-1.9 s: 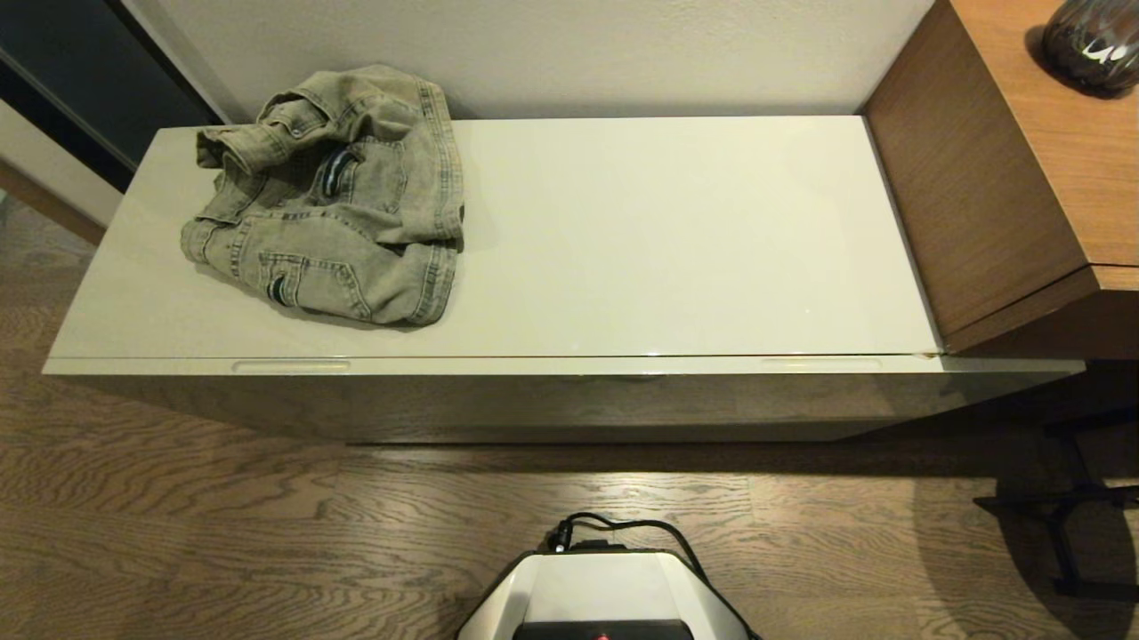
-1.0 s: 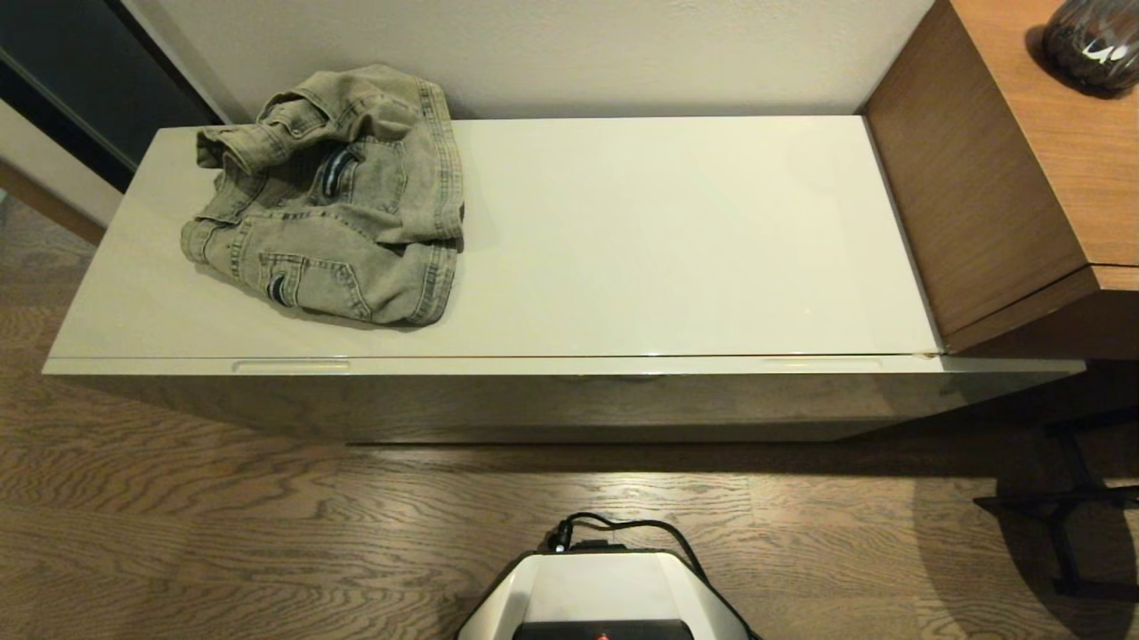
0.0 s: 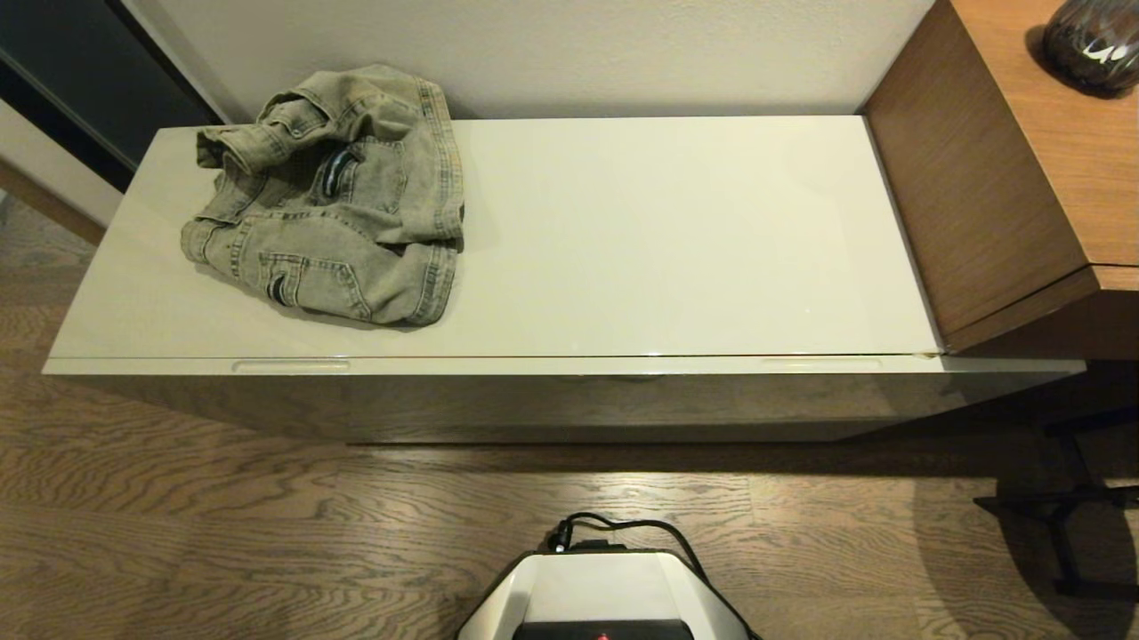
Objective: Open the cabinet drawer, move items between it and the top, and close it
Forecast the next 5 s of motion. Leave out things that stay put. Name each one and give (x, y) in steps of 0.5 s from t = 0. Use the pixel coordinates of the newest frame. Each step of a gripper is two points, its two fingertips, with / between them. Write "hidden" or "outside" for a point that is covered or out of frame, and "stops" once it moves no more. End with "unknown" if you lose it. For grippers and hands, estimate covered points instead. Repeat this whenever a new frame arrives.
left gripper: outside (121, 475)/(125, 485) (182, 416)/(185, 423) (224, 394)/(227, 401) (261, 380)/(265, 386) (298, 365)/(302, 371) (304, 370)/(307, 376) (308, 376)/(310, 382) (288, 390)/(291, 396) (268, 404)/(271, 411) (299, 374)/(303, 380)

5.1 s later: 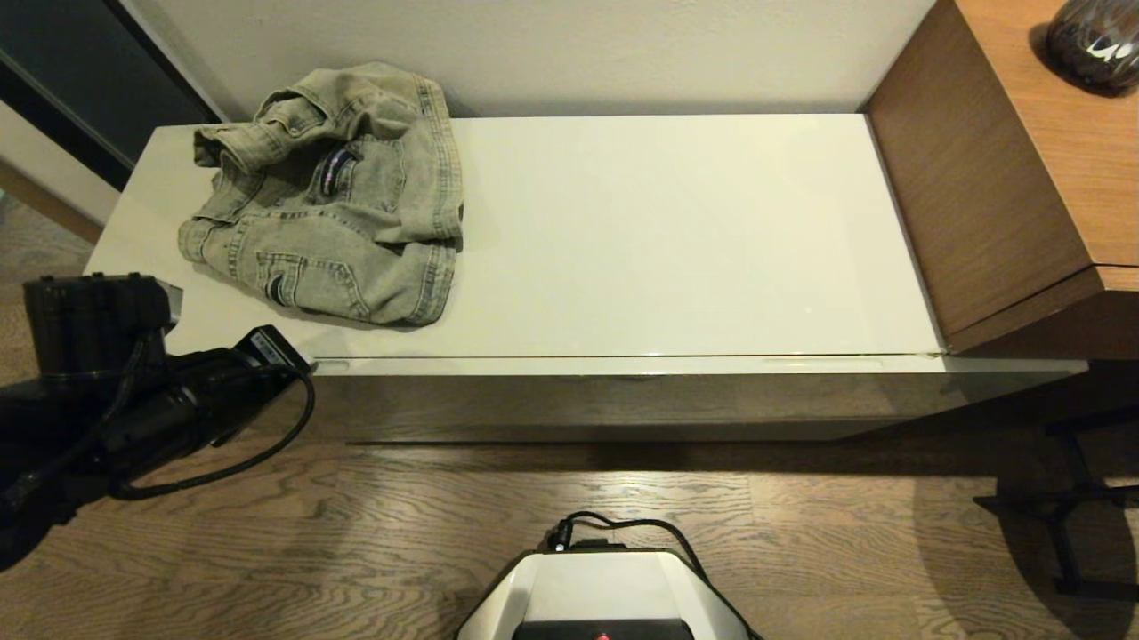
glossy white cabinet drawer: (566, 389) (566, 389) (570, 406) (569, 457) (566, 502) stops
left gripper: (311, 363)/(315, 368) (317, 363)/(319, 368) (313, 409)/(314, 414) (292, 529)/(294, 536) outside outside outside outside outside (77, 344)/(65, 361) (277, 213)/(233, 269)

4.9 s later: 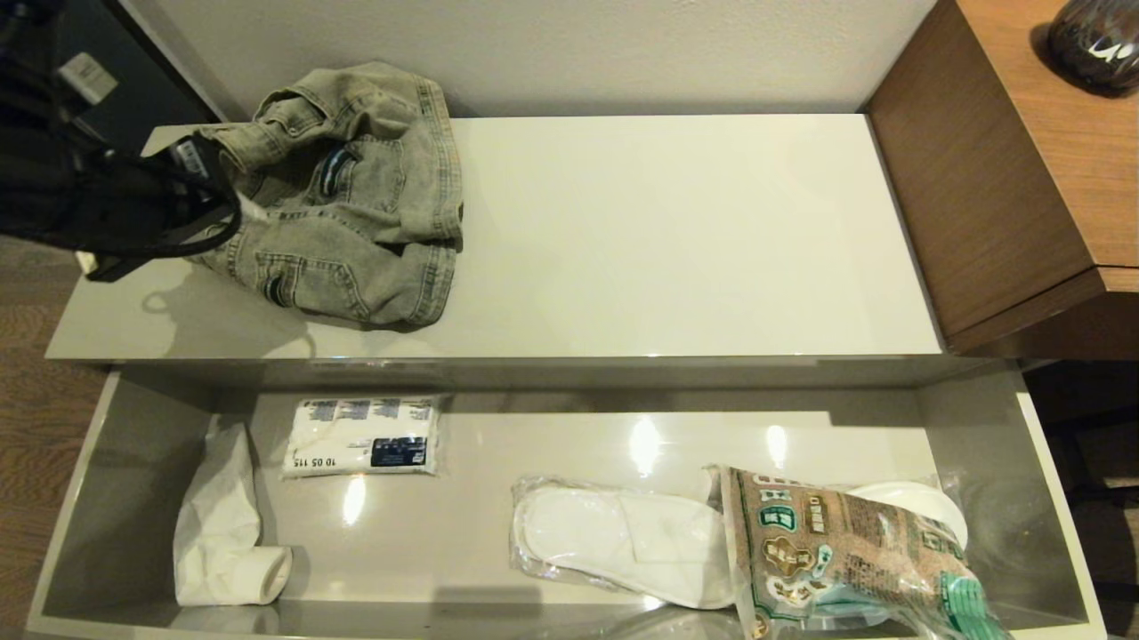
green denim shorts: (335, 201) (334, 202) (333, 206) (326, 213) (323, 219) (318, 257) (213, 502) (193, 583) (214, 588) (219, 497) (361, 540)
left gripper: (263, 215)/(221, 267) (345, 215)/(289, 283) (380, 242)/(318, 294) (363, 273)/(342, 289) (348, 274)/(338, 283) (305, 297)/(295, 307) outside outside outside (102, 494)/(98, 503) (192, 524)/(180, 535)

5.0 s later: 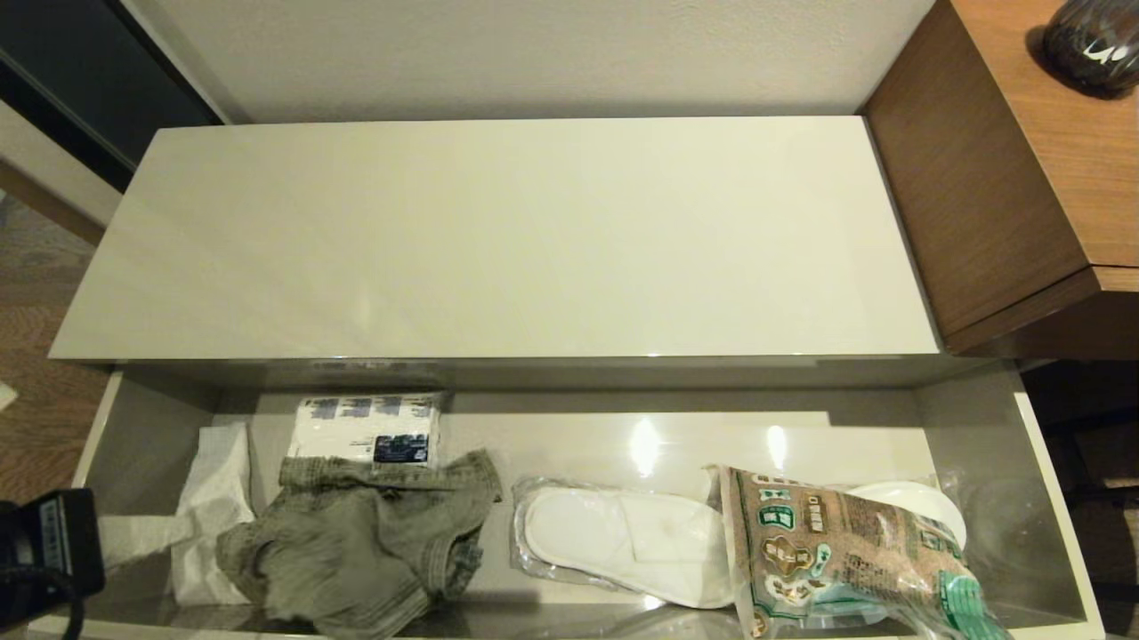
left gripper: (192, 524)/(180, 535) (183, 581)/(176, 592) outside outside outside outside outside outside outside outside outside

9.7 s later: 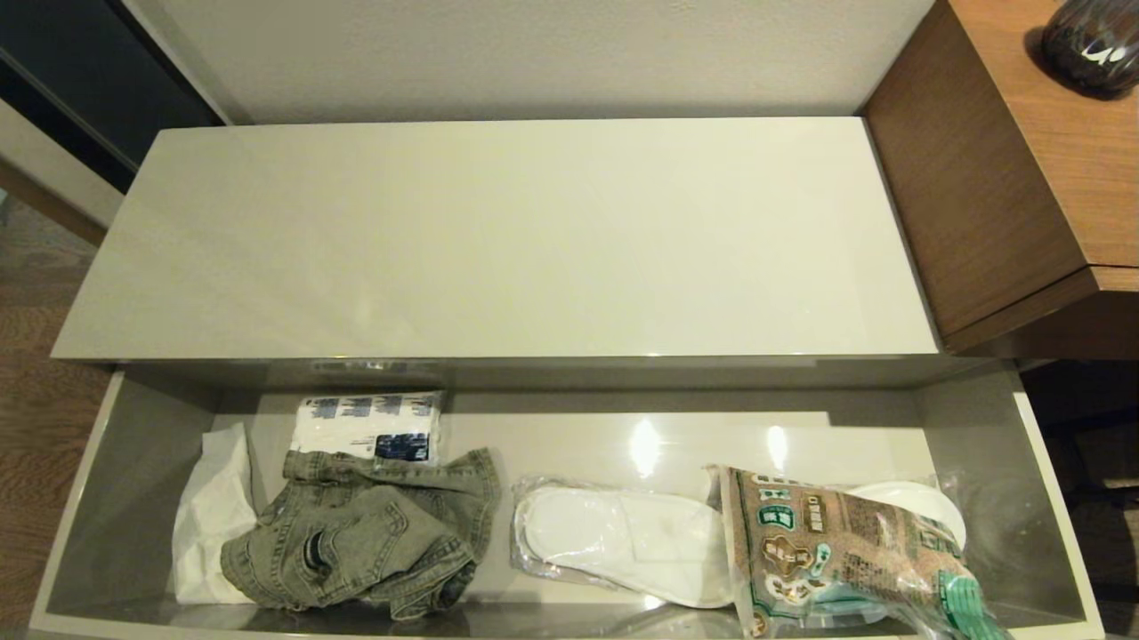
right gripper: outside outside (968, 546)/(970, 565) (841, 541)/(843, 562) (791, 552)/(793, 570) (753, 553)/(755, 569) (739, 510)/(739, 524) (732, 478)/(729, 492) (719, 467)/(715, 481) (685, 485)/(680, 500) (622, 532)/(619, 547)

